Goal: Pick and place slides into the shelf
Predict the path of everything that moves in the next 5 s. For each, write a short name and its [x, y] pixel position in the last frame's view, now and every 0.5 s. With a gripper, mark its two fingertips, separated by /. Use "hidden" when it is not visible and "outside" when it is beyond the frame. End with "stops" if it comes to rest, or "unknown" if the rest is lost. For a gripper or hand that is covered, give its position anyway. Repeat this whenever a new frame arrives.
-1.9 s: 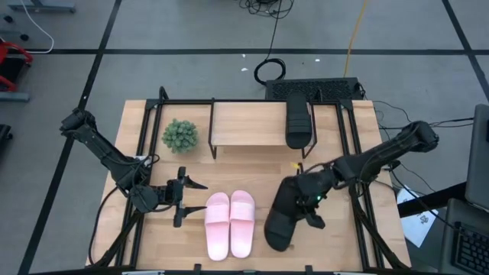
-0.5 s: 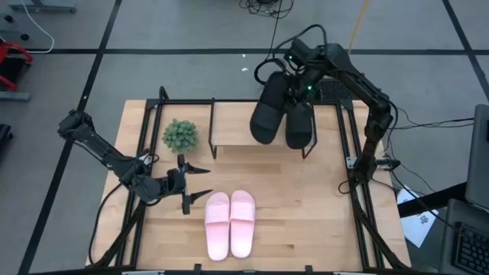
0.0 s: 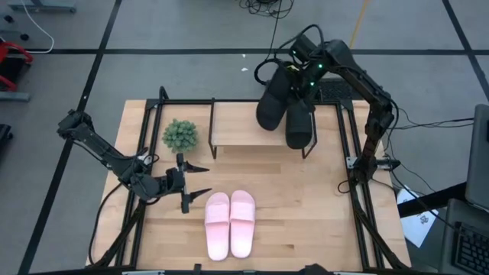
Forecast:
black slide sandal: [275, 98] [270, 95] [270, 98] [270, 100] [270, 105] [277, 117] [277, 120] [275, 118] stops
robot's right gripper: [281, 106]/[281, 106] [279, 107]/[279, 107] [275, 112]/[275, 112] [278, 109]/[278, 109] [277, 112]/[277, 112] [286, 125]/[286, 125] [285, 126]/[285, 126] [282, 125]/[282, 125] stops

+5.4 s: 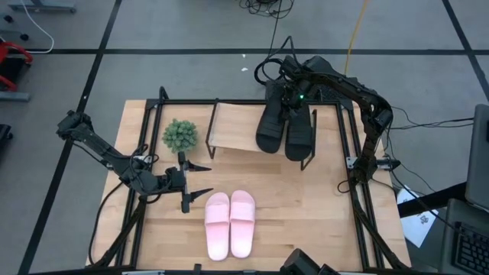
robot's left gripper: [211, 170]/[213, 188] [211, 170]/[213, 188] [211, 170]/[213, 188] [211, 170]/[213, 188] [211, 168]/[213, 187] [192, 142]/[200, 159] [178, 129]/[186, 144] stops
robot's right gripper: [278, 123]/[277, 121] [278, 123]/[276, 119] [279, 123]/[277, 117] [277, 111]/[276, 104] [276, 123]/[274, 114] [278, 162]/[278, 152] [270, 160]/[272, 151] [259, 154]/[262, 146] [265, 153]/[269, 145] [269, 147]/[273, 140] [268, 147]/[273, 140]

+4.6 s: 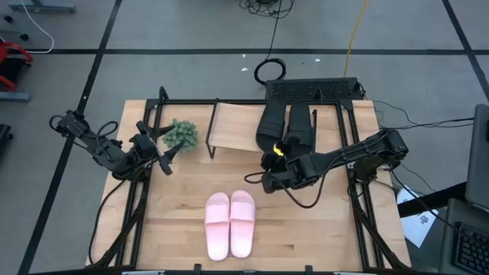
robot's right gripper: [269, 147]/[273, 139] [269, 146]/[273, 139] [271, 146]/[275, 138] [272, 145]/[276, 138] [272, 143]/[276, 136] [274, 138]/[277, 133] [274, 137]/[276, 134] [275, 135]/[276, 134] [275, 134]/[275, 134] [274, 140]/[274, 140] [273, 142]/[273, 142]

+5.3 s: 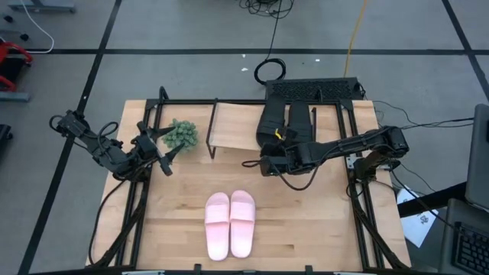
robot's right gripper: [271, 141]/[271, 141] [272, 148]/[273, 145] [271, 153]/[273, 147] [264, 165]/[266, 159] [269, 150]/[270, 147] [272, 146]/[272, 146] [273, 152]/[273, 152] [273, 147]/[273, 147] [274, 147]/[275, 141] [272, 143]/[273, 137] [272, 138]/[273, 133]

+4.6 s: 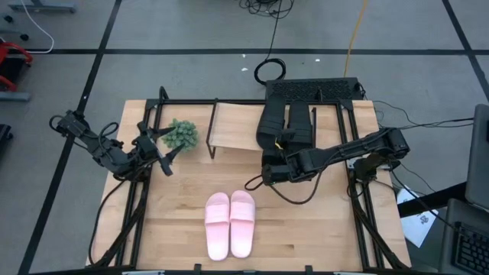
robot's right gripper: [272, 141]/[273, 135] [272, 138]/[273, 132] [272, 137]/[273, 132] [271, 134]/[272, 129] [271, 134]/[272, 129] [272, 129]/[273, 124] [272, 128]/[272, 127] stops

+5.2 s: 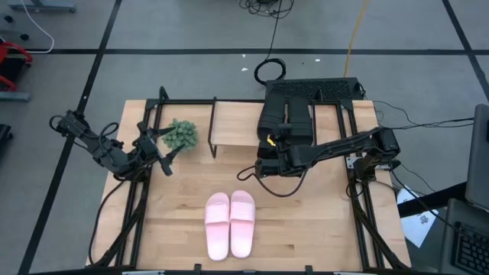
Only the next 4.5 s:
robot's right gripper: [273, 128]/[273, 128] [273, 130]/[273, 130] [272, 132]/[274, 126] [272, 133]/[274, 126] [276, 127]/[278, 121] [277, 122]/[280, 116] [278, 119]/[278, 119] [275, 126]/[275, 126] [280, 127]/[280, 127] [281, 130]/[281, 130]

